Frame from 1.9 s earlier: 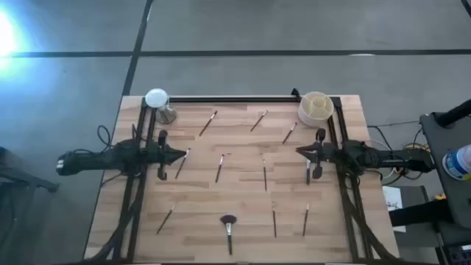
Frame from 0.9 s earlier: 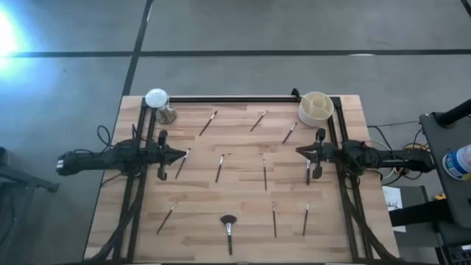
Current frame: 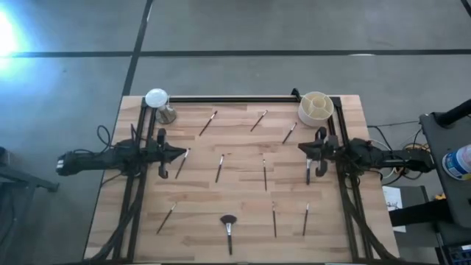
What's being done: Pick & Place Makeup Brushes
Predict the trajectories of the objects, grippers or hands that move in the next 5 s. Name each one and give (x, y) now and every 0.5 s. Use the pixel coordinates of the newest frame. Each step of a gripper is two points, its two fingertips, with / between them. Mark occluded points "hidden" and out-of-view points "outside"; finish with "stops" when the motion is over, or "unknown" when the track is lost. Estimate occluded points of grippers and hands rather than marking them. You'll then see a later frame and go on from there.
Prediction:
robot's right gripper: (299, 146)/(299, 145) (293, 143)/(293, 143) (296, 146)/(296, 146) (303, 162)/(304, 162) (308, 159)/(315, 159) (307, 156)/(313, 157) (306, 157)/(306, 157) (297, 135)/(297, 135) (309, 90)/(309, 90) (326, 79)/(326, 79) (327, 88)/(327, 88)

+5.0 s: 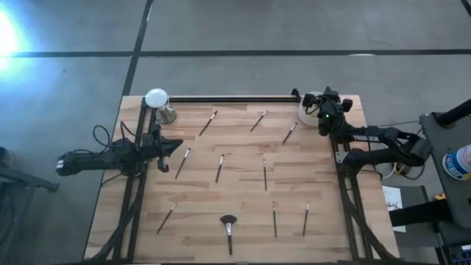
robot's left gripper: (184, 143)/(184, 143) (184, 142)/(184, 142) (184, 142)/(184, 142) (184, 142)/(184, 142) (187, 141)/(187, 141) (191, 141)/(191, 141) (190, 146)/(191, 146) (187, 146)/(191, 148) (188, 147)/(191, 148) (189, 149)/(192, 150) (190, 150)/(190, 150)
robot's right gripper: (327, 88)/(327, 88) (325, 89)/(325, 89) (323, 90)/(327, 91) (316, 98)/(317, 98) (313, 104)/(313, 104) (305, 111)/(305, 111) (294, 122)/(294, 122) (292, 125)/(292, 125) stops

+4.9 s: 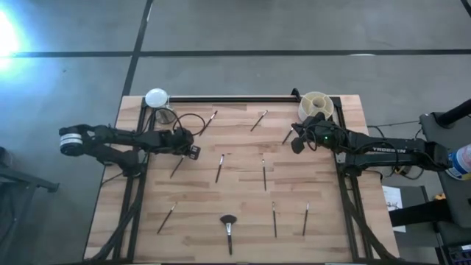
thin black makeup brush: (180, 163) (186, 155) (210, 143) (225, 141) (236, 139) (235, 138) (238, 136) hidden hidden hidden hidden
robot's left gripper: (190, 150)/(190, 150) (196, 138)/(196, 138) (214, 128)/(214, 128) (234, 130)/(234, 130) (238, 129)/(238, 129) (238, 128)/(238, 128) (237, 125)/(237, 126) (221, 128)/(221, 130) (215, 131)/(216, 133) stops
robot's right gripper: (292, 125)/(292, 125) (292, 125)/(292, 125) (280, 131)/(280, 131) (259, 137)/(259, 136) (241, 137)/(242, 131) (235, 135)/(235, 131) (237, 134)/(237, 134) (273, 111)/(274, 110) (310, 88)/(310, 88) (315, 83)/(315, 83) (314, 89)/(315, 89)

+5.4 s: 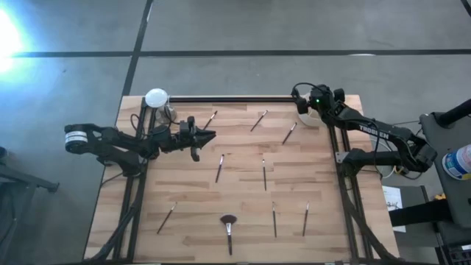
thin black makeup brush: (219, 169) (219, 169) (219, 169) (219, 169) (219, 169) (216, 167) (209, 163) hidden (233, 143) (234, 141) (224, 146)
robot's left gripper: (216, 132)/(216, 134) (217, 134)/(217, 135) (222, 142)/(222, 142) (220, 154)/(221, 154) (221, 155)/(226, 157) (219, 157)/(221, 159) (218, 153)/(218, 153) (227, 138)/(227, 139) (233, 136)/(233, 136) stops
robot's right gripper: (314, 94)/(316, 93) (317, 93)/(321, 92) (306, 110)/(306, 110) (299, 118)/(299, 118) (299, 119)/(299, 119) (299, 119)/(299, 119) (299, 119)/(299, 119) (280, 126)/(280, 126) (255, 135)/(255, 134) (234, 141)/(236, 135) (230, 137)/(230, 136)

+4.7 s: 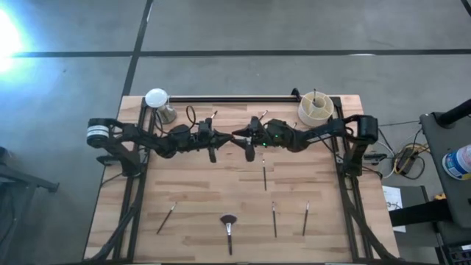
thin black makeup brush: (234, 140) (218, 150) hidden hidden hidden (193, 176) (224, 156) (236, 144) (239, 138) (249, 127) (284, 107)
robot's left gripper: (233, 135)/(233, 135) (233, 138)/(233, 138) (223, 163)/(223, 164) (206, 176)/(206, 179) (204, 178)/(203, 181) (207, 178)/(207, 178) (231, 149)/(231, 149) (237, 135)/(237, 135) (239, 131)/(239, 131) (238, 128)/(238, 128) (225, 124)/(225, 126)
robot's right gripper: (230, 139)/(232, 133) (233, 140)/(234, 139) (253, 138)/(253, 138) (261, 139)/(261, 139) (261, 143)/(261, 143) (261, 145)/(261, 145) (260, 144)/(260, 144) (244, 144)/(245, 140) (236, 137)/(238, 130) (237, 132)/(237, 132) (286, 99)/(287, 99)

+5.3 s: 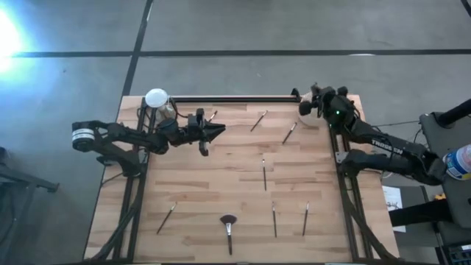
robot's left gripper: (224, 125)/(225, 127) (225, 126)/(225, 128) (225, 126)/(225, 128) (225, 126)/(225, 128) (225, 127)/(225, 129) (228, 133)/(228, 133) (222, 160)/(222, 160) (189, 191)/(190, 191) (175, 201)/(180, 204) (175, 203)/(177, 203) (177, 199)/(177, 199)
robot's right gripper: (312, 87)/(312, 87) (317, 84)/(317, 84) (314, 89)/(315, 89) (314, 89)/(317, 88) (315, 91)/(315, 91) (303, 103)/(303, 103) (291, 123)/(291, 123) (290, 135)/(290, 135) (289, 144)/(289, 144) stops

